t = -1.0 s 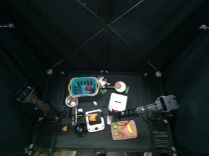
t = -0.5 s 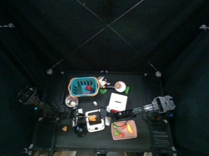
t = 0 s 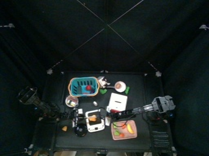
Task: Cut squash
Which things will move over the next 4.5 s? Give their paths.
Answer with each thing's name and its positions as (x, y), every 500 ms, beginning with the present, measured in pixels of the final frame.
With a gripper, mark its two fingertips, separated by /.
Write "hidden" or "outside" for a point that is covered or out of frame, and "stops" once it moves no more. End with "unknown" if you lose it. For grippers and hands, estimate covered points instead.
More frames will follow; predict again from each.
orange toy squash tip piece: (93, 117) (93, 117) (93, 117) (93, 117) (93, 117) (93, 117) (93, 116) (93, 115) (93, 113) (92, 107)
robot's left gripper: (86, 117)/(86, 121) (86, 117)/(86, 121) (86, 117)/(86, 122) (86, 117)/(86, 121) (87, 117)/(87, 121) (88, 116)/(88, 120) (89, 113)/(89, 117) stops

